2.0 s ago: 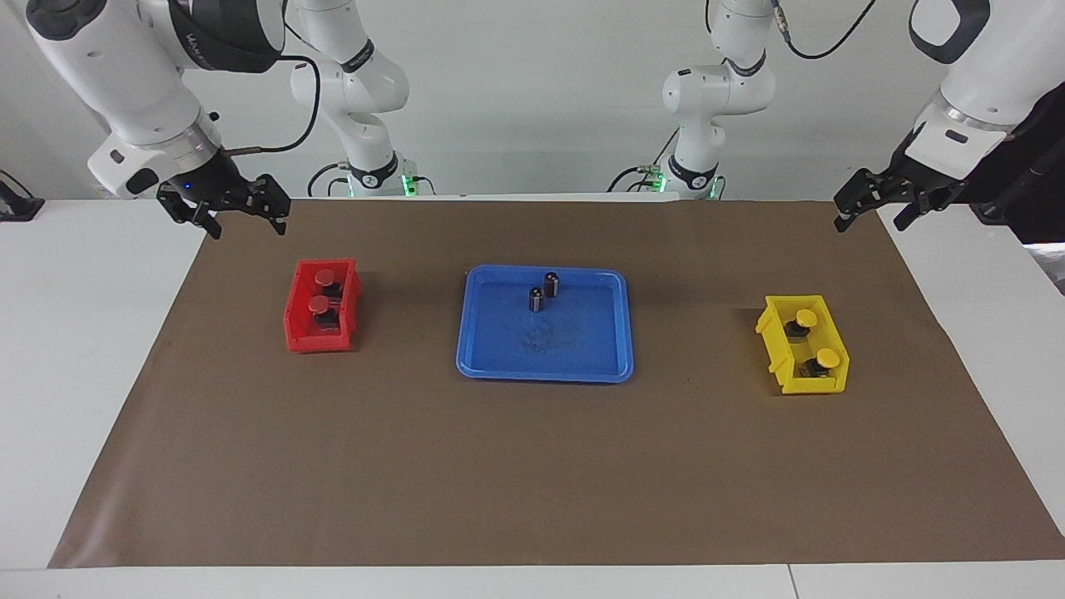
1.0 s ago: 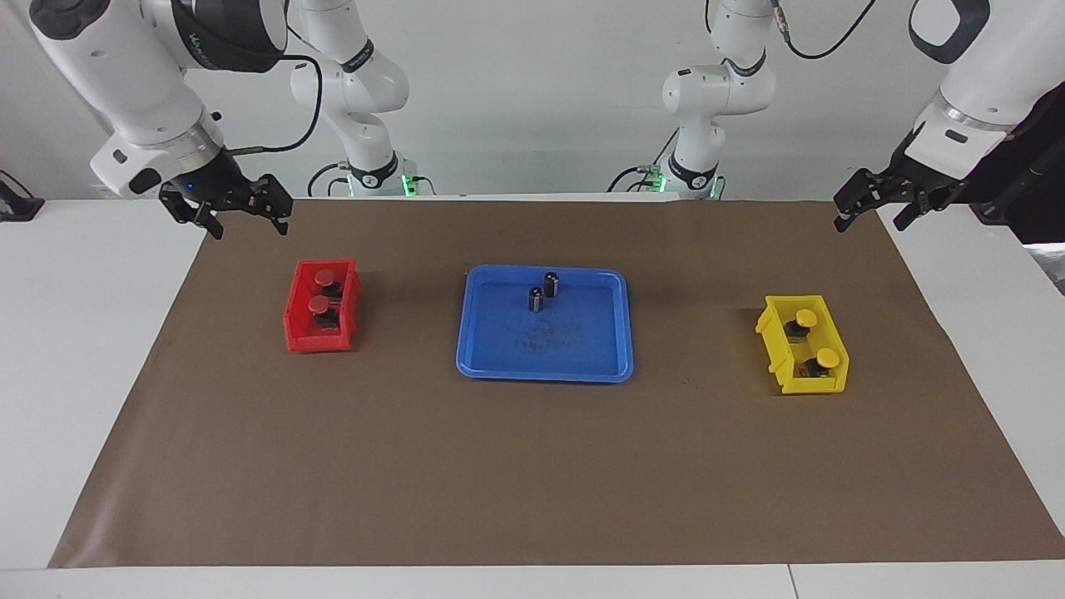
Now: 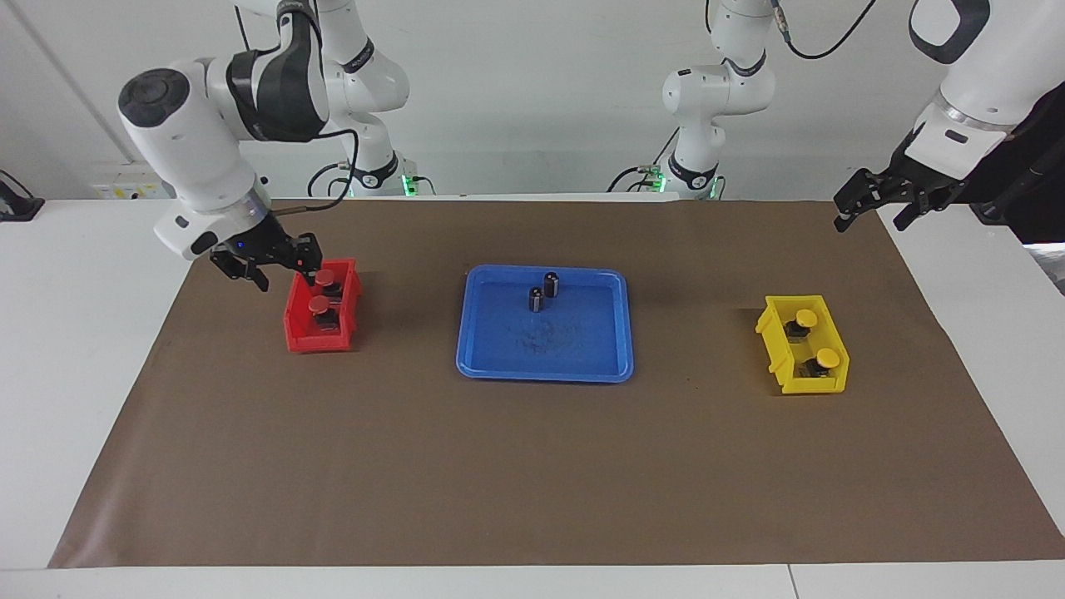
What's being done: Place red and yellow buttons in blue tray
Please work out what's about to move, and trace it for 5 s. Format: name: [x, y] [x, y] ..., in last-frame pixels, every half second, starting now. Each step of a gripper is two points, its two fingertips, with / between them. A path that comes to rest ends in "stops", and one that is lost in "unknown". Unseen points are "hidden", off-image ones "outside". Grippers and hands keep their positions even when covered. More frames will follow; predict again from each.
red push button: [323, 311] [323, 311] [323, 311] [323, 311] [323, 311] [311, 304] [373, 308] [510, 337] [540, 348] [540, 341] [532, 336]
robot's left gripper: [844, 227]/[900, 225] [844, 227]/[900, 225] [844, 227]/[900, 225] [844, 227]/[900, 226] [844, 227]/[900, 226] [844, 227]/[900, 226] [844, 227]/[900, 226] [843, 227]/[899, 226] [843, 228]/[898, 226] [842, 241]/[898, 239] [824, 307]/[868, 304]
robot's right gripper: [267, 287]/[311, 283] [291, 317]/[329, 314] [299, 313]/[334, 310] [304, 310]/[338, 307] [310, 309]/[333, 307] [300, 303]/[321, 301] [349, 301]/[373, 299] [505, 331]/[527, 332] [532, 349]/[553, 350] [532, 337]/[552, 339] [522, 333]/[550, 335]

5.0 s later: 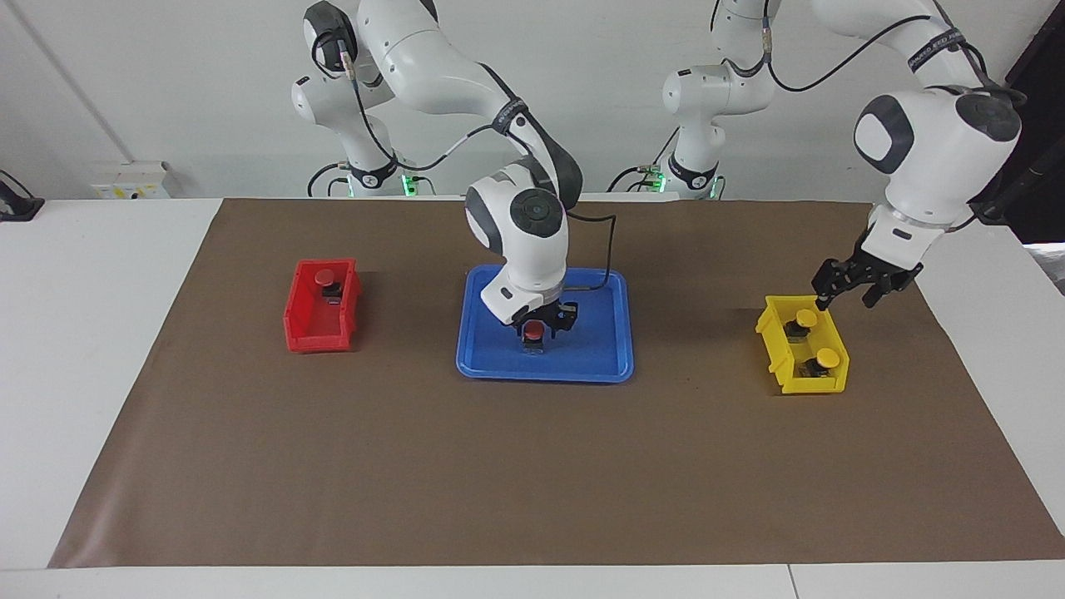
red push button: [328, 285] [328, 285] [328, 285] [328, 285] [328, 285] [328, 285] [326, 285] [320, 283] [308, 272] [318, 262] [379, 280]
yellow push button: [820, 363] [820, 363] [820, 363] [820, 363] [820, 363] [820, 363] [829, 340] [670, 332] [593, 339] [575, 337] [572, 334]
robot's left gripper: [823, 306]/[868, 303] [827, 366]/[859, 362] [820, 370]/[851, 366] [817, 370]/[848, 367] [814, 369]/[845, 366] [816, 369]/[837, 367] [824, 352]/[844, 350] [667, 332]/[688, 329] [579, 345]/[599, 344] [563, 340]/[586, 339] [624, 318]/[673, 313]
robot's right gripper: [522, 333]/[550, 335] [455, 324]/[498, 328] [322, 280]/[362, 277] [303, 283]/[338, 278] [307, 287]/[340, 282] [311, 284]/[341, 280] [313, 282]/[340, 279] [310, 279]/[330, 276] [291, 269]/[312, 266] [303, 248]/[326, 245] [364, 269]/[388, 267]

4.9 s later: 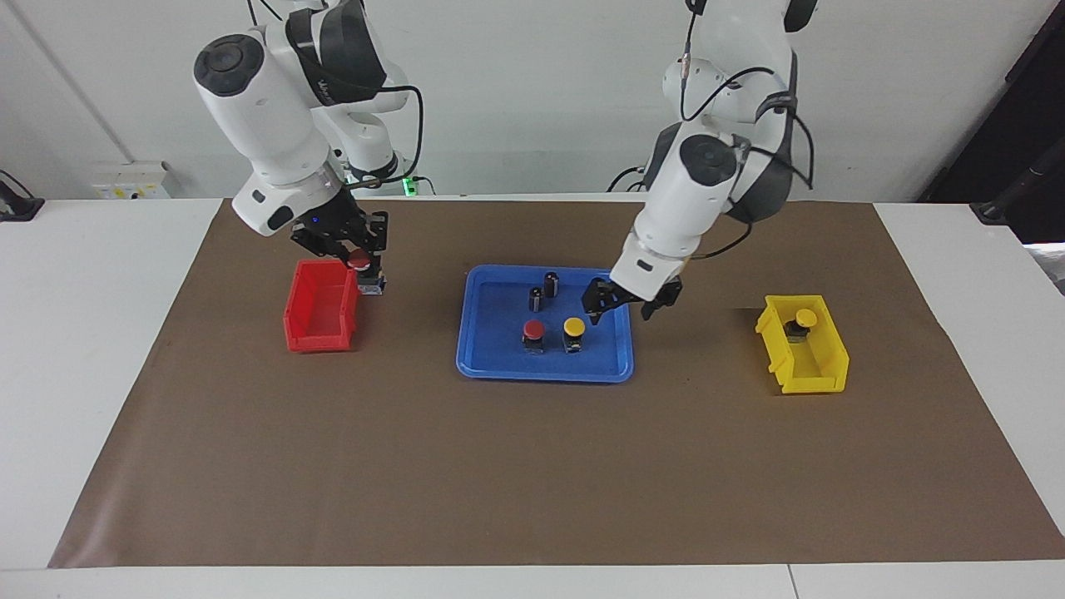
red push button: [364, 275] [464, 311] [489, 338] stops
yellow push button: [800, 324] [800, 324] [800, 324] [800, 324] [801, 325] [803, 326] [800, 309] [709, 299] [647, 314] [614, 323] [608, 327]
robot's left gripper: [599, 322]/[646, 317] [764, 329]/[813, 322] [797, 324]/[830, 322] [798, 318]/[828, 316] [797, 322]/[826, 320] [795, 327]/[819, 325] [820, 308]/[841, 307] [697, 296]/[719, 296] [616, 317]/[636, 318] [606, 323]/[626, 324] [598, 327]/[617, 329]
robot's right gripper: [353, 265]/[376, 262] [469, 305]/[492, 304] [478, 333]/[499, 333] [477, 333]/[497, 334] [452, 330]/[499, 333] [343, 284]/[398, 291] [226, 231]/[287, 236] [199, 222]/[257, 229] [191, 221]/[249, 228] [180, 221]/[237, 228] [181, 219]/[238, 226]

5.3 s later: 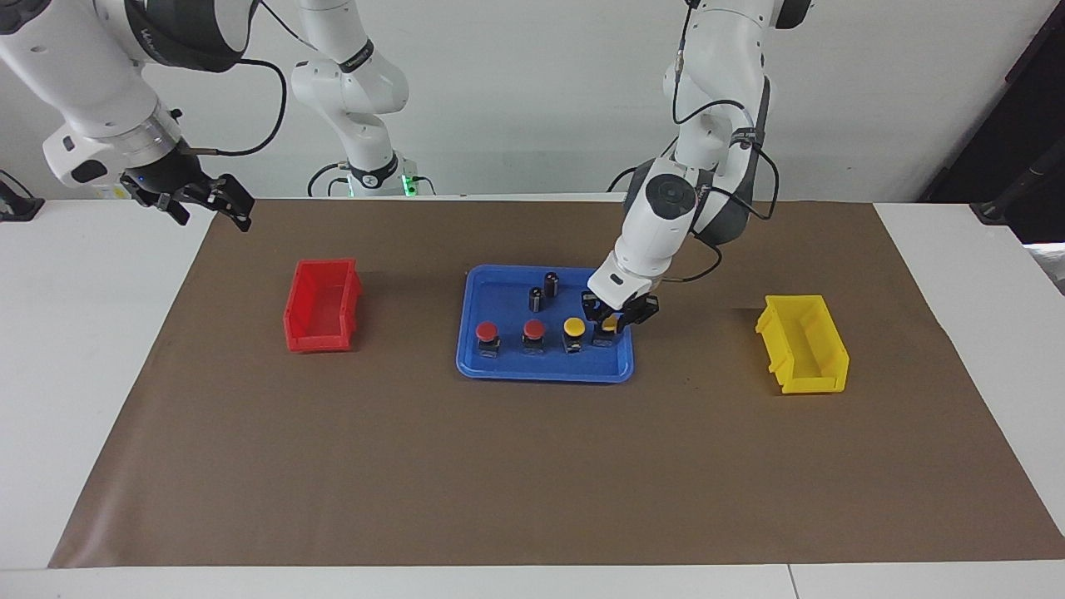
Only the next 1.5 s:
robot's left gripper: [596, 330]/[615, 332] [590, 322]/[629, 323] [636, 283]/[687, 285] [786, 254]/[840, 257]

